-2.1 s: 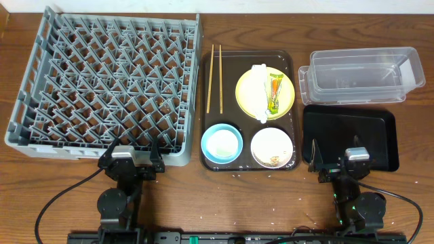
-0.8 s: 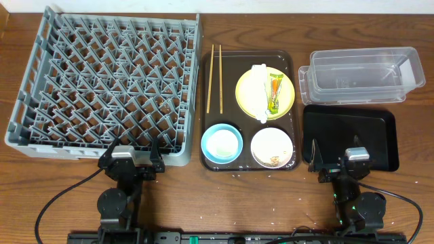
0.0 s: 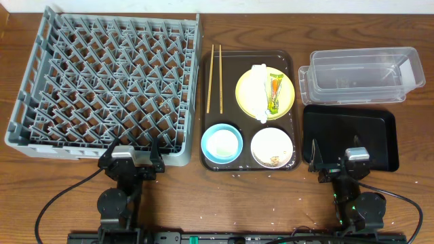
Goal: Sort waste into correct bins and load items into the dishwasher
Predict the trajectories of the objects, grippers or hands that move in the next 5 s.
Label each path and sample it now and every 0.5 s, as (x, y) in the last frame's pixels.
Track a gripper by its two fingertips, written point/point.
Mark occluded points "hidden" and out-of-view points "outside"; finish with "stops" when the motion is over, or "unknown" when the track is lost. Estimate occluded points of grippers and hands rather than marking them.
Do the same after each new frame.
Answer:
robot's left gripper: (120, 139)/(156, 138) (120, 139)/(156, 138) (120, 139)/(156, 138) (120, 139)/(156, 138) (121, 130)/(158, 133) (121, 110)/(159, 114) (139, 105)/(173, 111) (141, 108)/(174, 113) stops
robot's right gripper: (314, 140)/(352, 137) (314, 140)/(352, 137) (314, 140)/(352, 137) (315, 139)/(353, 137) (302, 142)/(340, 129) (302, 108)/(341, 89) (280, 100)/(307, 85) (253, 111)/(282, 99) (246, 98)/(264, 92) (251, 92)/(265, 89) (258, 87)/(258, 87)

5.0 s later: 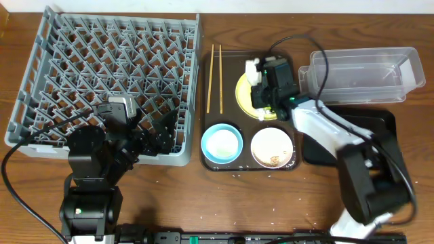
white paper napkin: (256, 87) (305, 84) (344, 82) stops
green and orange snack wrapper: (275, 94) (275, 94) (275, 94) (275, 94) (280, 92) (308, 85) (336, 79) (338, 79) (338, 79) (338, 79) hidden
white cup: (222, 143) (222, 143) (222, 143) (222, 143) (222, 143) (222, 143) (222, 143) (222, 143) (222, 143) (225, 140) (238, 106)
robot's left gripper: (141, 109)/(174, 112) (141, 109)/(174, 112) (141, 109)/(174, 112) (141, 109)/(174, 112) (141, 109)/(174, 112) (141, 109)/(174, 112) (141, 109)/(174, 112) (141, 109)/(174, 112) (141, 109)/(174, 112) (141, 108)/(174, 112) (142, 104)/(171, 103)
robot's right gripper: (258, 87)/(258, 87) (327, 67)/(327, 67) (345, 65)/(355, 81) (277, 73)/(292, 76) (270, 94)/(280, 94) (294, 65)/(294, 65) (352, 63)/(358, 73) (311, 55)/(325, 61) (235, 127)/(248, 122) (235, 136)/(235, 136) (250, 90)/(250, 90)

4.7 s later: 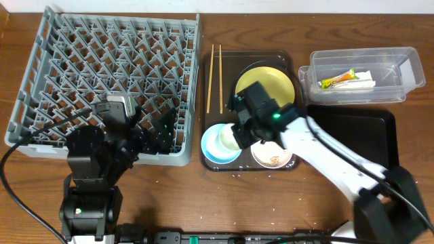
white cup: (229, 138) (243, 85) (229, 99) (222, 104) (216, 108) (180, 97) (140, 104) (106, 122) (102, 130) (107, 135) hidden
robot's left gripper: (141, 106)/(174, 110) (146, 100)/(172, 96) (192, 93)/(199, 96) (214, 111)/(216, 114) (211, 107)/(213, 112) (165, 95)/(168, 90) (139, 120)/(146, 103) (84, 140)/(103, 121) (90, 135)/(107, 118) (94, 134)/(111, 118) (109, 131)/(122, 119)
robot's right gripper: (239, 131)/(239, 131) (254, 79)/(254, 79) (235, 88)/(235, 88) (219, 99)/(219, 99) (220, 112)/(220, 85) (248, 86)/(264, 82) (246, 90)/(265, 88) (253, 98)/(280, 97) (255, 102)/(282, 101) stops

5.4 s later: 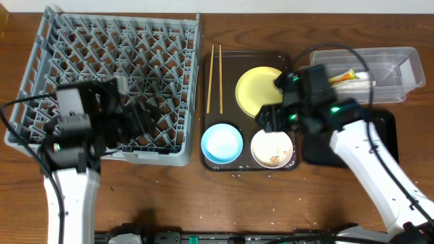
white bowl: (272, 147) (273, 146) (275, 142) (294, 128) (312, 120) (329, 120) (337, 121) (338, 123) (335, 123) (331, 123) (314, 128)
robot's left gripper: (144, 116)/(161, 111) (146, 122)/(165, 119) stops
robot's right gripper: (256, 122)/(277, 119) (250, 141)/(260, 139) (256, 145)/(256, 145) (263, 131)/(263, 131) (306, 111)/(306, 111) (332, 115)/(332, 115) (340, 115)/(340, 115) (339, 119)/(339, 119) (336, 118)/(336, 118) (332, 117)/(332, 117) (327, 115)/(327, 115)

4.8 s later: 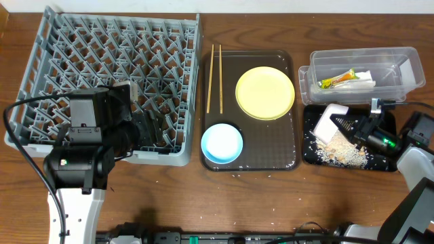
white bowl: (330, 123) (291, 135) (276, 142) stops
wooden chopstick: (220, 79) (220, 79) (220, 79) (220, 79) (220, 79) (220, 79) (221, 80) (222, 80) (209, 86) (196, 91) (183, 97)
robot's left gripper: (143, 120)/(164, 117) (143, 117)/(163, 114) (143, 117)/(163, 114) (149, 113)/(169, 112) (194, 75)/(213, 76) (215, 77)/(229, 79) (213, 84)/(223, 86) (221, 85)/(223, 86) (219, 73)/(220, 73) (174, 75)/(176, 75) (177, 87)/(183, 88)
robot's right gripper: (331, 116)/(331, 116) (286, 125)/(286, 125) (259, 150)/(259, 150) (255, 127)/(272, 121) (274, 100)/(294, 101) (272, 109)/(298, 111) stops

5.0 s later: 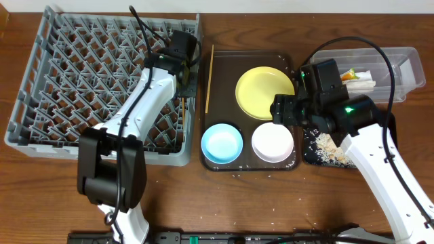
wooden chopstick: (183, 97) (184, 107) (184, 107) hidden hidden (184, 107) stops
wooden chopstick: (210, 79) (210, 79) (210, 79) (209, 77) (201, 72) (193, 66) (181, 82) (179, 99) stops
robot's left gripper: (177, 87)/(183, 88) (208, 64)/(216, 65) (208, 74)/(218, 77) (212, 82)/(220, 84) (221, 86)/(222, 86) (203, 69)/(205, 70) (174, 85)/(175, 85) (175, 85)/(185, 86) (179, 92)/(195, 93) (239, 108)/(252, 113) (258, 128)/(267, 134)
robot's right gripper: (271, 109)/(298, 111) (271, 108)/(298, 111) (271, 108)/(298, 110) (271, 108)/(298, 110) (271, 108)/(297, 111) (272, 108)/(297, 111) (272, 108)/(297, 111) (272, 108)/(297, 111) (274, 110)/(295, 110) (312, 102)/(337, 114) (323, 102)/(352, 121)

